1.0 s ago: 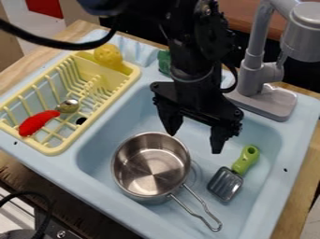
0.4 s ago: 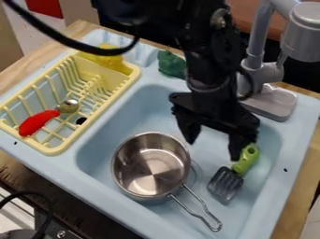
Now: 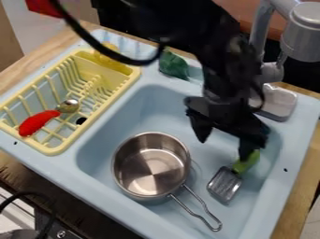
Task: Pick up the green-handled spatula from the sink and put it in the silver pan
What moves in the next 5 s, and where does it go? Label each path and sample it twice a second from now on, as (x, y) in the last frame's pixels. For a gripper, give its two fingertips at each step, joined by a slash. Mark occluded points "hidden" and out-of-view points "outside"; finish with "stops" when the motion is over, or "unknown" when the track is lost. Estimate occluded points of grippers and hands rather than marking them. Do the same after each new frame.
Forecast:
green-handled spatula: (234, 174) (236, 175) (238, 177) (236, 170) (233, 158) (230, 146) (192, 139) (156, 138) (154, 152) (153, 166) (153, 169)
black robot gripper: (202, 143)/(243, 161) (208, 147)/(245, 164) (214, 151)/(248, 166) (216, 147)/(246, 160) (214, 137)/(243, 147) (212, 128)/(239, 134) (185, 121)/(207, 128) (158, 118)/(176, 128) (155, 127)/(179, 140) (153, 136)/(182, 153) (158, 140)/(194, 160)

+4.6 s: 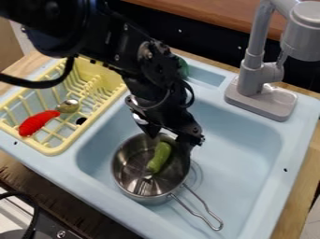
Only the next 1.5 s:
black robot gripper: (152, 138)/(183, 156) (160, 141)/(197, 161) (170, 145)/(212, 167) (185, 151)/(231, 174)

